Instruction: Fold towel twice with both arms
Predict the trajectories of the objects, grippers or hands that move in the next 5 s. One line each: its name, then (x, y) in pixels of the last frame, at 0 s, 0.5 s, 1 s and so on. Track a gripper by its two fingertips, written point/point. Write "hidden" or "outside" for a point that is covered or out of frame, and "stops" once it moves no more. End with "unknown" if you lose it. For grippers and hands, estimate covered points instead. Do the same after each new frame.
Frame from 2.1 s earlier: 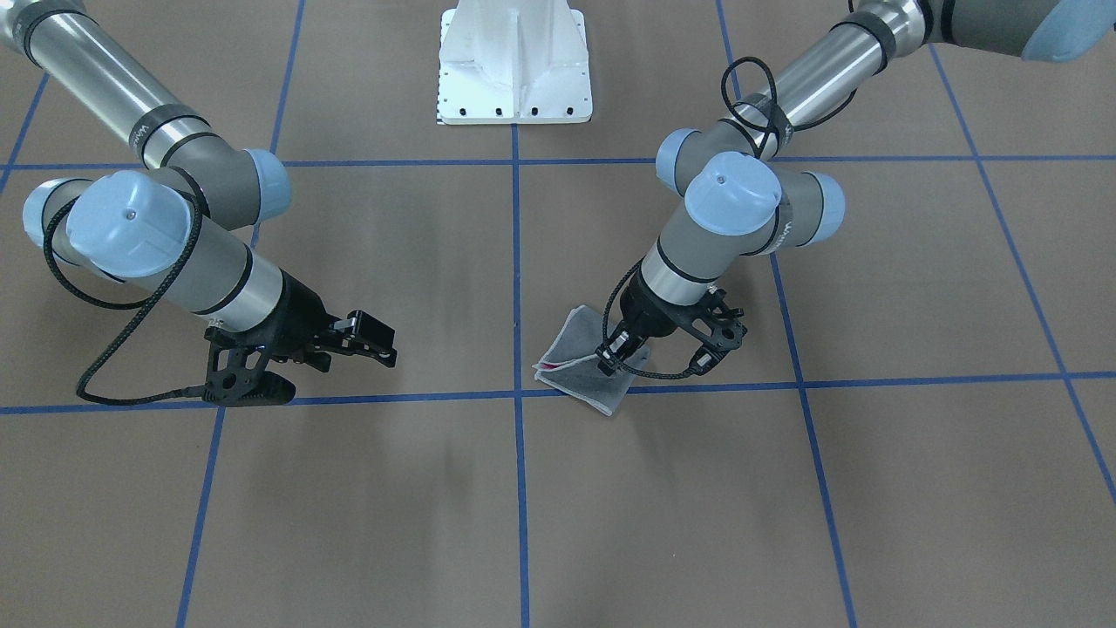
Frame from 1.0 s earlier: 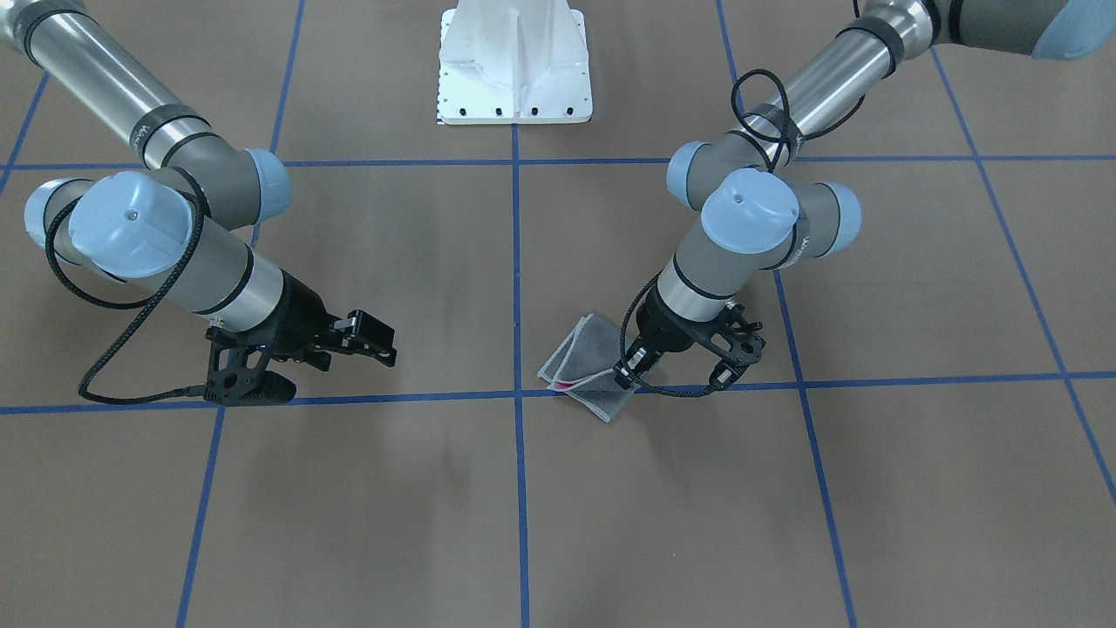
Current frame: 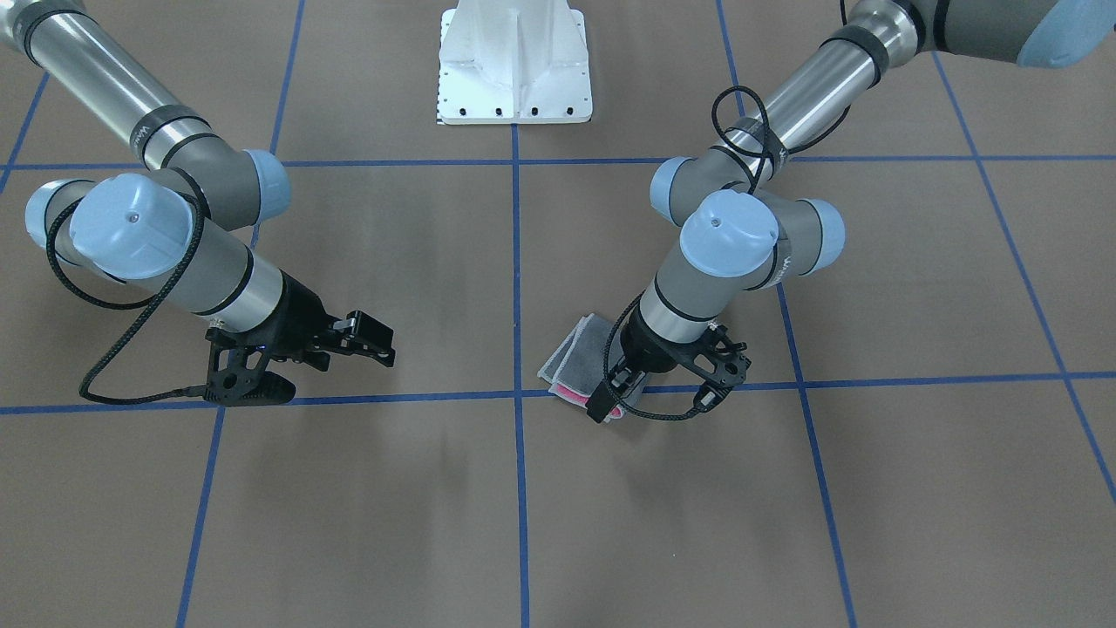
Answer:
robot's left gripper: (632, 379)/(595, 416) (631, 387)/(595, 425) (619, 398)/(582, 436) (614, 412)/(577, 450) (602, 421)/(564, 459) (598, 432)/(557, 470) (638, 444)/(588, 483) (772, 416)/(704, 450) (986, 370)/(905, 386) outside/(1093, 313) outside
robot's right gripper: (392, 361)/(331, 366) (391, 362)/(331, 367) (386, 366)/(325, 371) (381, 369)/(320, 373) (379, 371)/(318, 375) (366, 379)/(304, 382) (287, 413)/(216, 417) (149, 443)/(59, 452) outside outside outside

